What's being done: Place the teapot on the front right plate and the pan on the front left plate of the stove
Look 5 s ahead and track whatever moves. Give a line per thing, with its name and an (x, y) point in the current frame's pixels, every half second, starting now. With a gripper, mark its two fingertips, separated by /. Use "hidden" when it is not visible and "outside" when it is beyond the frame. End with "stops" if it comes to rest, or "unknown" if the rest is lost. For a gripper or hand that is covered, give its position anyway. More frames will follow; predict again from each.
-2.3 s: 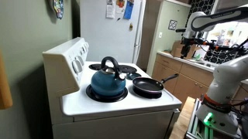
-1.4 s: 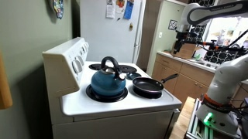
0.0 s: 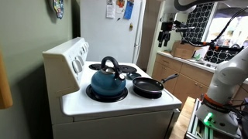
gripper: (164, 47)/(160, 48) (151, 45)/(147, 44) (148, 45)/(144, 44) (140, 44)/(134, 42) (123, 47)/(117, 43) (121, 48)/(114, 44) (118, 52)/(111, 48) (114, 60)/(105, 59) (110, 61)/(103, 61) (110, 63)/(103, 63) (108, 64)/(105, 65)

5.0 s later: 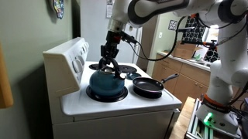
blue teapot: (107, 80) (107, 77) (108, 74) (108, 70) (109, 70) (111, 68) (107, 64) (102, 63) (100, 62) stops
gripper: (108, 64)/(105, 65) (107, 64)/(106, 64) (109, 61)/(108, 61) (110, 58)/(109, 58) (110, 59)/(109, 59) (112, 58)/(111, 57) (109, 54)/(108, 54) (103, 53)/(102, 53) (99, 52)/(98, 51) (99, 52)/(98, 51) (97, 51)/(97, 51)

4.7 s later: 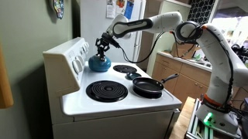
gripper: (98, 52)/(97, 51) (97, 51)/(96, 51) (99, 50)/(95, 47) (103, 47)/(95, 41) (109, 46)/(99, 40) (121, 54)/(110, 49) (134, 66)/(126, 65) (134, 65)/(126, 65) (135, 66)/(130, 67) (141, 72)/(140, 74) (149, 76)/(150, 79)

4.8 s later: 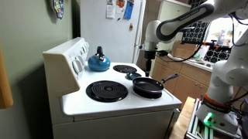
black frying pan: (150, 85) (150, 85) (150, 85) (150, 85) (152, 86) (153, 87) (148, 86) (144, 86) (140, 85) (135, 80) (127, 75)
gripper: (146, 74)/(147, 77) (153, 78)/(154, 82) (156, 81)/(156, 84) (156, 83)/(156, 84) (156, 83)/(155, 85) (155, 85)/(155, 85) (152, 84)/(152, 84) (148, 83)/(148, 83) (145, 83)/(144, 83) (140, 80)/(140, 80) (133, 75)/(132, 75)

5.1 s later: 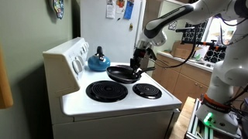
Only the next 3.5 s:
black frying pan: (126, 74) (117, 78) (112, 83) (111, 84) stops
gripper: (132, 75)/(131, 75) (125, 77)/(124, 77) (121, 80)/(120, 80) (118, 81)/(118, 81) (118, 81)/(117, 81) (121, 75)/(116, 74) (136, 57)/(131, 57) (152, 48)/(146, 48)

